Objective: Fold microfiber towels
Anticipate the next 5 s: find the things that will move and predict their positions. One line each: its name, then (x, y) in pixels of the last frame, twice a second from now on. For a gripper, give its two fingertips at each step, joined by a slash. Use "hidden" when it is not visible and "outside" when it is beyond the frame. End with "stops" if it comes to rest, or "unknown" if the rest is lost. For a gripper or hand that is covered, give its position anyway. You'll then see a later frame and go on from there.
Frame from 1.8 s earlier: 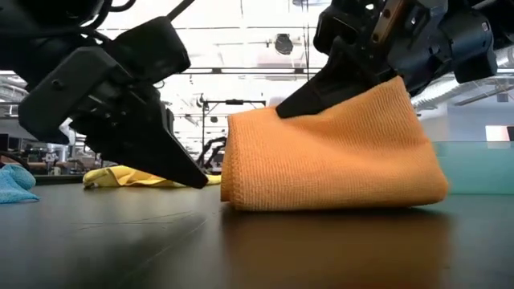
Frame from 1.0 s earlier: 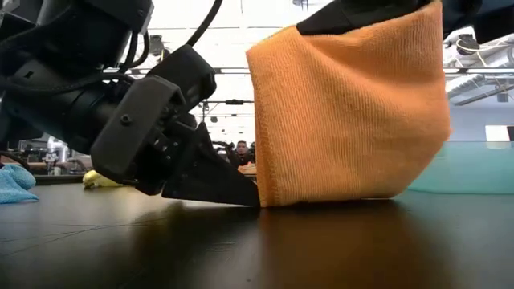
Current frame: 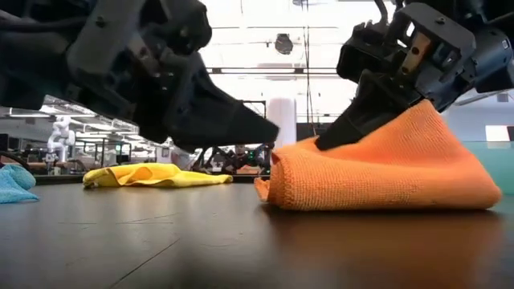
orange microfiber towel: (381, 170) (368, 177) (366, 178) (366, 179) (365, 181) (363, 183) (360, 185) (360, 185) (359, 183) (350, 182) (349, 181)
left gripper: (274, 137)/(276, 129) (298, 140)/(299, 134) (298, 156)/(298, 150) (301, 150)/(300, 144) (302, 140)/(302, 134) (303, 126)/(304, 120) (281, 176)/(283, 168) (277, 186)/(279, 178) (288, 175)/(287, 168) (279, 183)/(285, 168) (277, 185)/(286, 169)
right gripper: (319, 148)/(316, 142) (310, 164)/(308, 158) (315, 157)/(315, 149) (343, 140)/(347, 127) (353, 139)/(356, 127) (350, 146)/(349, 141) (372, 167)/(371, 161) (367, 162)/(367, 158) (380, 171)/(377, 165) (385, 173)/(383, 167) (365, 132)/(379, 119)

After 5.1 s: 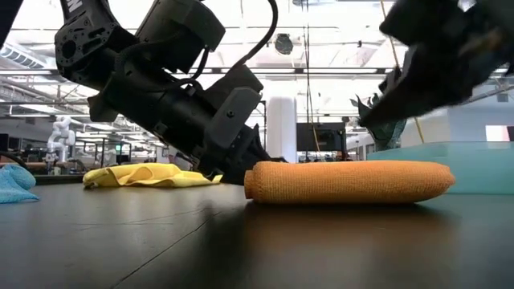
orange microfiber towel: (349, 181) (355, 178) (361, 175) (372, 162) (403, 107) (424, 130) (431, 152) (449, 163) (447, 170) (442, 172) (440, 173)
left gripper: (277, 185)/(286, 169) (273, 181)/(279, 168) (268, 178)/(272, 167) (264, 176)/(266, 169) (257, 182)/(260, 177) (259, 181)/(262, 177) stops
right gripper: (360, 123)/(377, 108) (362, 138)/(371, 123) (365, 153)/(365, 137) (371, 151)/(365, 136) (391, 82)/(394, 71) (407, 109)/(411, 104) (414, 142)/(419, 137) (431, 160)/(437, 157) (433, 166)/(442, 165) (419, 157)/(433, 157) (415, 159)/(432, 159)

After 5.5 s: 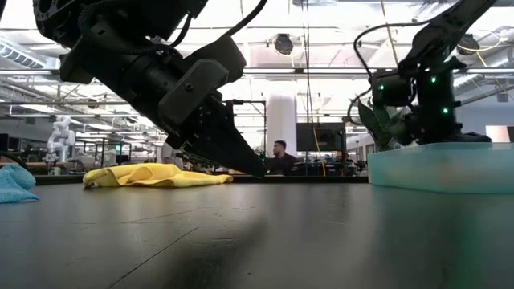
orange microfiber towel: (440, 173) (443, 173) (443, 173) (436, 173) (430, 173) (429, 173) (426, 171) (418, 162) (416, 150) (425, 159) (430, 170)
right gripper: (422, 173)/(440, 173) (413, 153)/(419, 153) (418, 165)/(430, 165) (416, 172)/(422, 172) (419, 156)/(424, 156) (412, 166)/(418, 165) (413, 175)/(420, 174) (405, 158)/(411, 155) (404, 137)/(409, 133) (409, 150)/(416, 148) (408, 156)/(419, 156)

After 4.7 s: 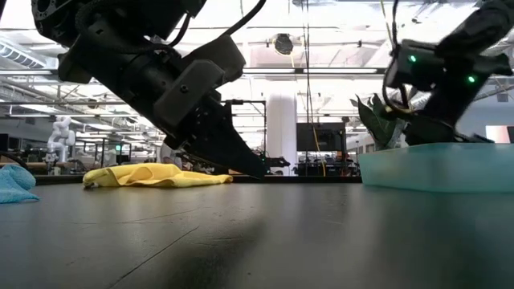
left gripper: (262, 177)/(265, 172) (262, 177)/(266, 171) (263, 177)/(266, 171) (264, 176)/(267, 171) (265, 175)/(268, 169) (267, 172)/(269, 166) (267, 172)/(269, 166) (267, 172)/(269, 166) (267, 172)/(269, 166) (267, 172)/(269, 166) (190, 134)/(198, 107)
right gripper: (410, 163)/(418, 163) (407, 151)/(421, 152) (404, 143)/(408, 139) (408, 143)/(408, 139) (415, 154)/(418, 152) (424, 180)/(430, 178) (416, 177)/(422, 176) (416, 165)/(421, 163) (410, 161)/(414, 159) (402, 151)/(404, 148) (359, 102)/(357, 96)

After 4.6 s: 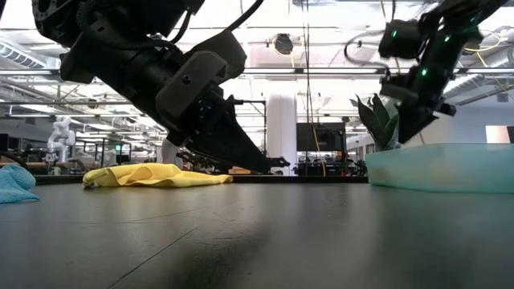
blue microfiber towel: (10, 185) (10, 185) (10, 186) (11, 188) (12, 190) (62, 176) (146, 150) (162, 139) (128, 128) (129, 128) (146, 133)
left gripper: (267, 172)/(269, 166) (171, 125)/(180, 92) (101, 111)/(114, 69) (67, 147)/(82, 120) (34, 184)/(50, 171) (62, 144)/(77, 139) (131, 54)/(141, 52) (137, 0)/(145, 0) (32, 0)/(40, 0) (35, 0)/(43, 0) (67, 11)/(74, 10)
right gripper: (401, 144)/(400, 139) (348, 92)/(347, 86) (318, 60)/(317, 52) (323, 57)/(321, 49) (328, 53)/(326, 45) (337, 49)/(334, 40) (348, 45)/(345, 35) (344, 57)/(342, 46) (289, 107)/(291, 89) (254, 167)/(248, 151) (270, 148)/(269, 141)

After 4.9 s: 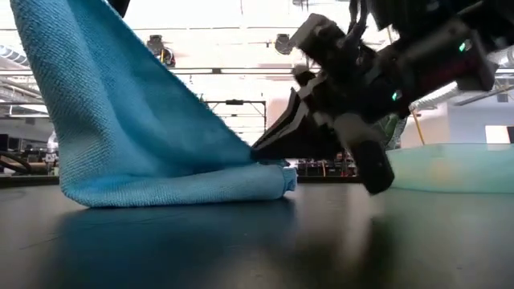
blue microfiber towel: (135, 128) (192, 153) (238, 173) (243, 177) (251, 177) (255, 174) (240, 177) (226, 181) (218, 181) (222, 178) (227, 183)
left gripper: (44, 0)/(52, 0) (156, 57)/(159, 48) (242, 118)/(248, 103) (229, 167)/(252, 158) (243, 126)/(255, 122) (248, 56)/(255, 51) (209, 44)/(215, 37) (170, 33)/(175, 23) (142, 19)/(148, 10) (134, 19)/(143, 13) (141, 90)/(153, 80)
right gripper: (252, 156)/(252, 149) (340, 117)/(336, 106) (410, 87)/(404, 71) (417, 97)/(410, 80) (424, 113)/(417, 95) (400, 126)/(393, 108) (337, 146)/(332, 133) (274, 166)/(271, 158) (246, 158)/(244, 153) (270, 115)/(267, 110) (296, 98)/(293, 92)

